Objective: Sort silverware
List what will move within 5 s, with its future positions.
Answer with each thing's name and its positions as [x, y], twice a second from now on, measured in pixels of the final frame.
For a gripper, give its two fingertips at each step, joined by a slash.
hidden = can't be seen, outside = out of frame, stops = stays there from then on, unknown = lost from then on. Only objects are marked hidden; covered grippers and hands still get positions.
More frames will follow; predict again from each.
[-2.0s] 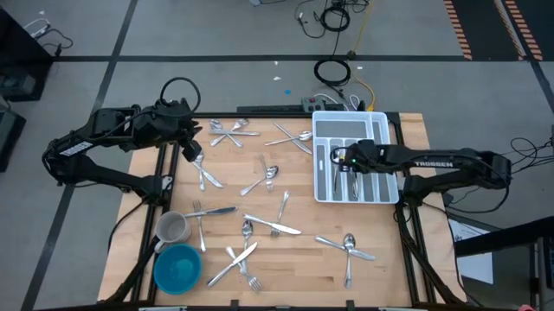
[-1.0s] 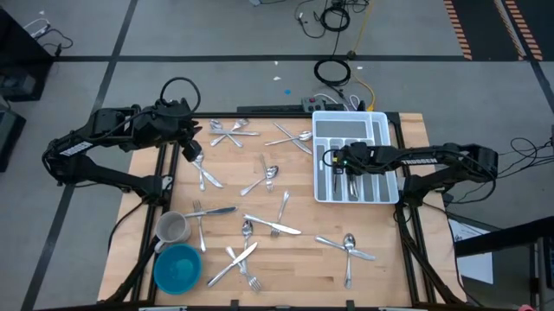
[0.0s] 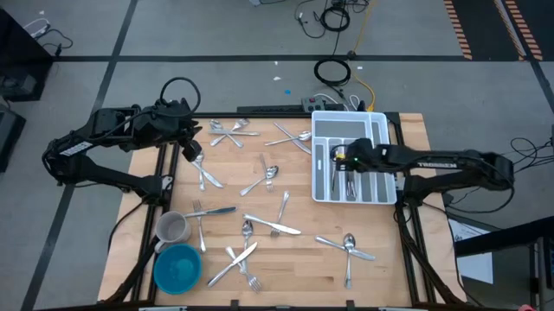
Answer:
robot's left gripper: [198, 123]/[202, 127] [198, 123]/[202, 127] [198, 123]/[202, 127] [198, 123]/[201, 128] [198, 123]/[202, 127] [198, 123]/[202, 127] [211, 117]/[216, 122] [242, 121]/[243, 126] [240, 123]/[241, 129] [242, 128]/[242, 135] [241, 129]/[241, 137]
robot's right gripper: [344, 162]/[347, 163] [335, 134]/[338, 133] [318, 73]/[321, 71] [276, 54]/[280, 50] [254, 93]/[256, 88] [249, 112]/[250, 102] [262, 115]/[263, 106] [304, 104]/[304, 92] [337, 98]/[340, 85] [344, 99]/[347, 86] [344, 99]/[347, 86]

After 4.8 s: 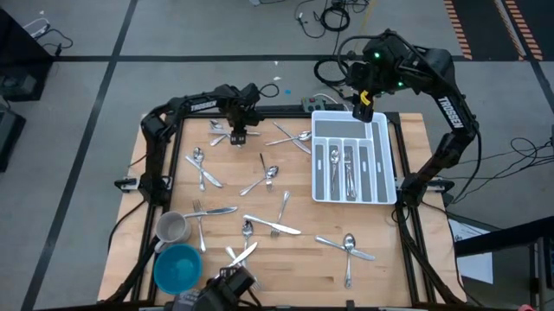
silver table knife: [235, 133] [235, 133] [233, 130] [242, 129] [251, 128] [269, 133] [293, 144] [317, 155] [322, 163] [321, 170] [321, 173]
robot's left gripper: [242, 129]/[242, 136] [236, 129]/[237, 136] [236, 132]/[236, 133] [234, 134]/[235, 135] [247, 132]/[247, 133] [280, 126]/[279, 127] [307, 143]/[305, 144] [324, 151]/[323, 152] [316, 163]/[314, 164] [322, 169]/[320, 170] [321, 171]/[320, 172]
robot's right gripper: [344, 99]/[347, 86] [344, 99]/[347, 87] [344, 99]/[347, 87] [344, 99]/[347, 87] [347, 98]/[351, 86] [360, 95]/[366, 83] [364, 94]/[371, 83] [364, 94]/[370, 83] [363, 97]/[368, 86] stops

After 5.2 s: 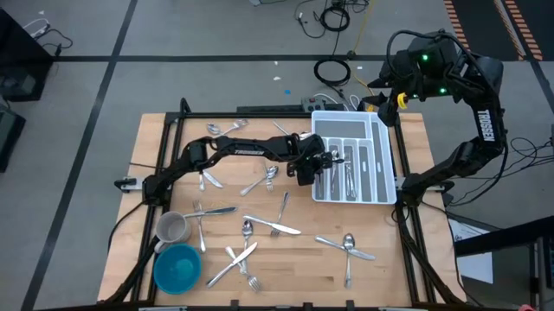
robot's left gripper: [321, 172]/[320, 172] [323, 172]/[318, 173] [332, 144]/[328, 148] [243, 112]/[244, 117] [218, 164]/[220, 169] [214, 193]/[216, 197] [205, 212]/[206, 217] [208, 219]/[209, 226] [206, 210]/[208, 221] [206, 206]/[209, 217] [210, 205]/[211, 216]
robot's right gripper: [362, 99]/[367, 87] [362, 99]/[367, 87] [363, 99]/[368, 87] [364, 98]/[369, 86] [361, 96]/[367, 85] [361, 96]/[366, 86] [359, 108]/[362, 96] stops

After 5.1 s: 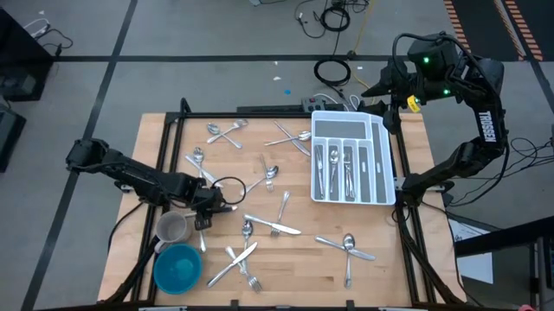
silver table knife: [211, 212] [211, 217] [211, 221] [215, 213] [223, 203] [245, 178] [266, 141] [280, 121] [298, 113] [311, 117] [317, 131]
grey mug: [172, 229] [172, 239] [172, 246] stops
teal bowl: [177, 269] [178, 278] [179, 286] stops
silver fork: [200, 225] [202, 232] [205, 237] [206, 233] stops
robot's left gripper: [210, 205]/[211, 216] [211, 210]/[212, 216] [215, 219]/[215, 219] [219, 210]/[219, 210] [223, 204]/[223, 204] [250, 174]/[250, 174] [273, 133]/[273, 133] [277, 118]/[277, 118] [300, 103]/[300, 103] [312, 109]/[312, 109] [319, 124]/[319, 124]

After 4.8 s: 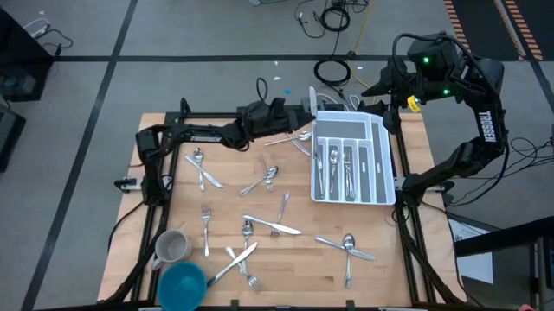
silver table knife: [314, 124] [321, 141] [321, 158] [318, 162] [318, 164] [318, 166] [318, 168] stops
robot's left gripper: [316, 118]/[316, 118] [323, 137]/[323, 137] [322, 153]/[322, 153] [318, 156]/[318, 156] [317, 158]/[317, 158] [318, 164]/[318, 164] [317, 165]/[318, 165] [318, 166]/[319, 165] [321, 165]/[321, 165] [330, 155]/[330, 155] [311, 127]/[311, 129]

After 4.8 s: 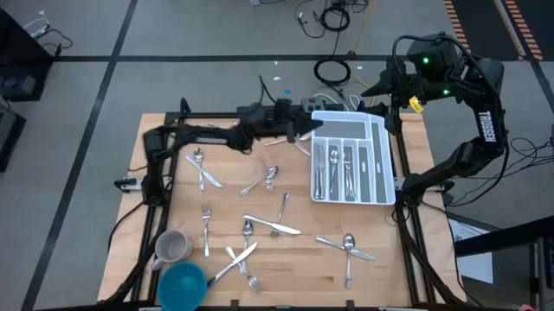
robot's left gripper: [324, 123]/[324, 124] [272, 155]/[273, 158] [220, 164]/[220, 167] [201, 174]/[201, 177] [198, 175]/[198, 178] stops
robot's right gripper: [360, 110]/[361, 96] [350, 131]/[349, 118] [292, 178]/[289, 166] [273, 206]/[273, 191] [281, 224]/[276, 209] [278, 232]/[281, 217] [281, 235]/[284, 220] [282, 238]/[286, 224] [286, 231]/[286, 230] [285, 229]/[285, 229] [289, 221]/[289, 221]

